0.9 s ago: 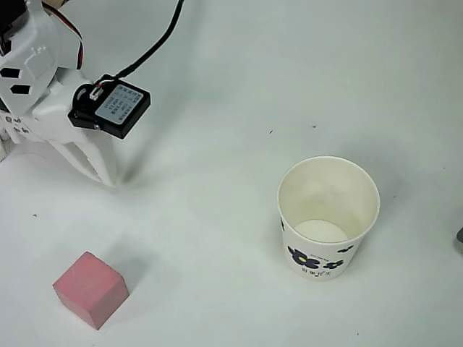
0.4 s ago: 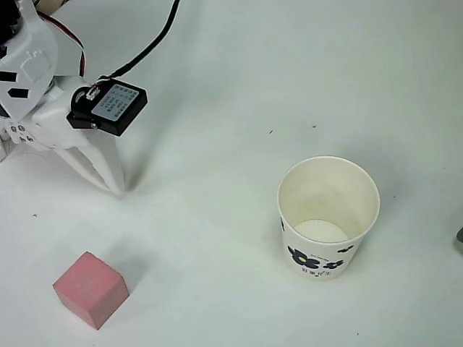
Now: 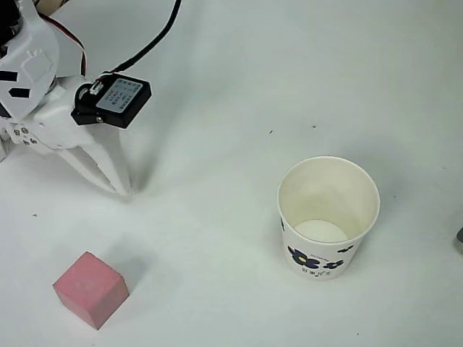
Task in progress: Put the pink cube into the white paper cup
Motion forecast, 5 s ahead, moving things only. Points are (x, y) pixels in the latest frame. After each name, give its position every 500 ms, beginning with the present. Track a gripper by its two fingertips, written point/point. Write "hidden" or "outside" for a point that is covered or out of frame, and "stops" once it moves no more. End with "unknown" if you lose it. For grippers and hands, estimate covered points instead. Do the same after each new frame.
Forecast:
pink cube: (91, 290) (91, 290) (91, 290) (91, 290) (91, 290) (91, 290) (91, 290) (109, 291) (135, 259) (193, 225) (252, 190)
white robot gripper: (120, 194)/(128, 195) (96, 195)/(105, 198) (80, 225)/(95, 230) (59, 241)/(98, 258) (54, 252)/(109, 270) (49, 265)/(118, 288) (59, 276)/(127, 299) (80, 277)/(132, 295) (106, 248)/(161, 261) (161, 217)/(220, 221) (216, 185)/(279, 181)

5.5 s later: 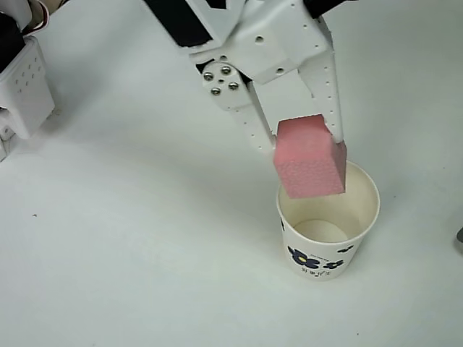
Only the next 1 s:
pink cube: (310, 156) (312, 181) (317, 212)
white robot gripper: (271, 154)/(339, 141) (275, 173)/(344, 151) (266, 182)/(342, 156)

